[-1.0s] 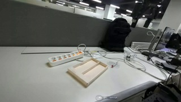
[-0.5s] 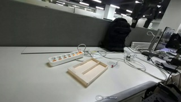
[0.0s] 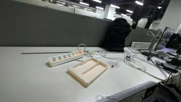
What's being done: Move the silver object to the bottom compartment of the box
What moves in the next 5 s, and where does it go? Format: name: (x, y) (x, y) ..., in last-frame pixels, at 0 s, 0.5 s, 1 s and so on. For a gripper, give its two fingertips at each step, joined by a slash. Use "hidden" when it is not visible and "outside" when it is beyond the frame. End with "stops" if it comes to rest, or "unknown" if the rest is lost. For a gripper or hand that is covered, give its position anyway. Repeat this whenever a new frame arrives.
gripper: (146, 28)/(134, 28) (146, 39)/(133, 39) (137, 47)/(124, 47) (138, 52)/(126, 52) (137, 52)/(125, 52) (136, 56)/(124, 55) (129, 60)/(119, 58) (124, 62)/(114, 60) (120, 65)/(113, 62) (117, 65)/(114, 63) (116, 63)/(114, 62)

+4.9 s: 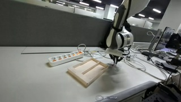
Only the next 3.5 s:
silver pen with red cap: (115, 64) (108, 61) (102, 60) (101, 62) (102, 63) (102, 66) stops
gripper: (117, 64)/(114, 63) (111, 59)/(109, 59) (103, 60)/(100, 60) (102, 62)/(100, 61) (104, 63)/(101, 62) (103, 64)/(101, 64) (103, 66)/(100, 65) (106, 65)/(97, 64)

